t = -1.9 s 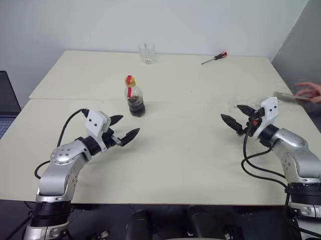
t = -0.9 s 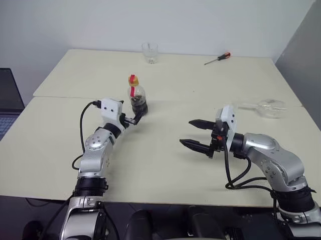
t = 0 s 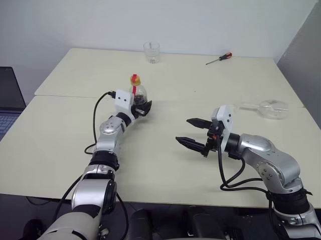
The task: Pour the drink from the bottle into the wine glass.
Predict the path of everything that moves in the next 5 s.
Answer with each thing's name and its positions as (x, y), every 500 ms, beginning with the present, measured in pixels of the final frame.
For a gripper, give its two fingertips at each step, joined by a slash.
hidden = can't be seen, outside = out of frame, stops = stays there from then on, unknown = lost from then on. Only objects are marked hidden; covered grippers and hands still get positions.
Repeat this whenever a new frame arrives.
plastic drink bottle: (139, 97) (141, 95) (145, 97) (161, 104) (176, 112) (189, 118) (189, 118) (187, 120) (186, 123) (192, 125) (197, 121)
yellow bottle cap with red tape: (135, 79) (138, 78) (141, 79) (159, 85) (177, 92) (192, 97) (193, 97) (190, 99) (187, 103) (193, 106) (200, 103)
left gripper: (132, 94)/(152, 101) (135, 91)/(155, 95) (139, 93)/(153, 97) (155, 100)/(169, 105) (171, 106)/(185, 113) (184, 112)/(197, 119) (185, 112)/(199, 119) (187, 113)/(197, 121) (189, 115)/(197, 123) (195, 117)/(202, 126) (203, 118)/(208, 127)
right gripper: (176, 137)/(187, 121) (178, 136)/(189, 119) (181, 133)/(193, 116) (183, 122)/(198, 109) (184, 110)/(202, 102) (185, 99)/(206, 94) (187, 97)/(200, 94) (184, 103)/(193, 94) (181, 111)/(189, 97) (191, 102)/(204, 83) (206, 93)/(230, 80)

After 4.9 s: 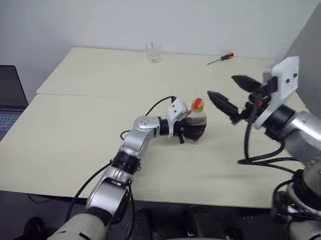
plastic drink bottle: (195, 122) (206, 116) (206, 117) (204, 120) (199, 125) (197, 131) (201, 133) (205, 129) stops
yellow bottle cap with red tape: (198, 104) (210, 97) (211, 99) (209, 102) (202, 106) (201, 113) (206, 115) (210, 113) stops
left gripper: (202, 119)/(206, 127) (211, 114)/(214, 124) (211, 116)/(214, 126) (210, 116)/(214, 126) (206, 120)/(210, 130) (205, 127)/(208, 137) (208, 130)/(212, 139) (211, 125)/(215, 134) (211, 125)/(214, 134) stops
right gripper: (208, 91)/(231, 76) (201, 100)/(226, 94) (203, 100)/(220, 95) (202, 104)/(213, 96) (198, 111)/(203, 100) (197, 117)/(196, 100) (209, 106)/(210, 82) (204, 95)/(227, 83) (202, 98)/(225, 90) (201, 100)/(223, 96) (199, 102)/(221, 101)

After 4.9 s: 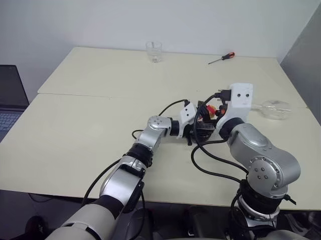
plastic drink bottle: (206, 127) (205, 127) (204, 126) (199, 124) (197, 124) (196, 123) (196, 122) (196, 122) stops
yellow bottle cap with red tape: (211, 110) (211, 110) (211, 110) (206, 107) (205, 106) (204, 106) (203, 105) stops
left gripper: (211, 124)/(214, 132) (210, 124)/(213, 132) (209, 123)/(212, 131) (203, 120)/(207, 129) (202, 119)/(206, 128) (201, 119)/(205, 128) (201, 118)/(205, 127) (201, 118)/(205, 127) (200, 118)/(204, 127) stops
right gripper: (198, 101)/(220, 101) (201, 104)/(223, 102) (208, 109)/(231, 108) (215, 114)/(239, 113) (199, 104)/(222, 101) (195, 100)/(217, 98) (190, 97)/(212, 95) (190, 94)/(213, 92) (192, 95)/(213, 94) (193, 99)/(211, 98) (195, 103)/(207, 101)

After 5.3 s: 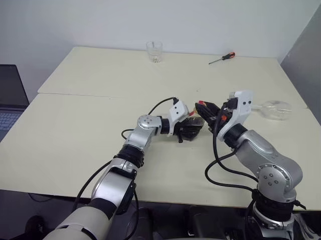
plastic drink bottle: (193, 122) (194, 124) (193, 124) (191, 123) (191, 123) (194, 124) (171, 113) (126, 108) (113, 109) (112, 110) (109, 110)
yellow bottle cap with red tape: (201, 106) (201, 107) (202, 106) (226, 95) (253, 115) (270, 144) (273, 149) (273, 149) (273, 149) (273, 149) hidden
left gripper: (198, 118)/(203, 127) (199, 119)/(203, 128) (197, 119)/(202, 128) (195, 118)/(200, 127) (196, 119)/(200, 128) (199, 120)/(204, 129) (170, 108)/(180, 116) (120, 103)/(133, 108) (104, 104)/(120, 106) (101, 107)/(120, 106) (108, 102)/(129, 111)
right gripper: (195, 104)/(205, 101) (196, 108)/(202, 101) (198, 109)/(201, 101) (221, 97)/(225, 91) (247, 111)/(259, 107) (262, 130)/(285, 128) (196, 127)/(213, 110) (151, 120)/(167, 104) (145, 120)/(160, 103) (154, 121)/(168, 104) (192, 119)/(204, 108)

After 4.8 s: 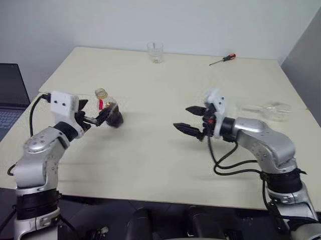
clear wine glass: (266, 109) (266, 109) (266, 109) (265, 108) (263, 105) (231, 98) (171, 94) (175, 104) stops
left gripper: (88, 100)/(112, 106) (139, 104)/(155, 117) (174, 107)/(185, 126) (181, 108)/(190, 128) (178, 107)/(189, 127) (166, 110)/(178, 128) (146, 120)/(160, 134) (146, 123)/(160, 136) (137, 122)/(153, 133) (109, 126)/(129, 132) (90, 123)/(113, 126)
right gripper: (174, 125)/(186, 109) (220, 111)/(233, 108) (248, 101)/(260, 107) (249, 98)/(257, 105) (248, 100)/(253, 105) (220, 102)/(225, 104) (169, 106)/(175, 105) (171, 113)/(177, 112) (171, 124)/(182, 114) (182, 110)/(194, 91) (175, 105)/(184, 79)

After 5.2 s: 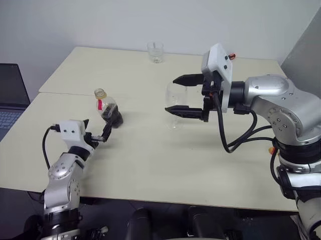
plastic drink bottle: (109, 109) (115, 99) (124, 86) (141, 61) (148, 62) (154, 64) (155, 68) (156, 69) (155, 69) (155, 68) (147, 60)
yellow bottle cap with red tape: (273, 149) (276, 152) (278, 156) hidden hidden (275, 151) hidden hidden hidden (275, 151) hidden
clear wine glass: (175, 104) (177, 104) (180, 104) (181, 104) (178, 104) stops
left gripper: (89, 119)/(111, 121) (101, 100)/(121, 105) (114, 84)/(131, 89) (137, 56)/(149, 65) (142, 56)/(154, 68) (147, 56)/(157, 71) (155, 58)/(155, 73) (159, 58)/(154, 73) (159, 58)/(153, 73) (158, 58)/(153, 73) (144, 52)/(150, 65)
right gripper: (165, 109)/(173, 82) (175, 113)/(186, 90) (189, 116)/(203, 98) (203, 127)/(221, 116) (196, 124)/(215, 112) (190, 121)/(209, 109) (191, 121)/(210, 108) (192, 121)/(211, 108) (193, 122)/(212, 110) (191, 124)/(209, 111) (189, 125)/(207, 111)

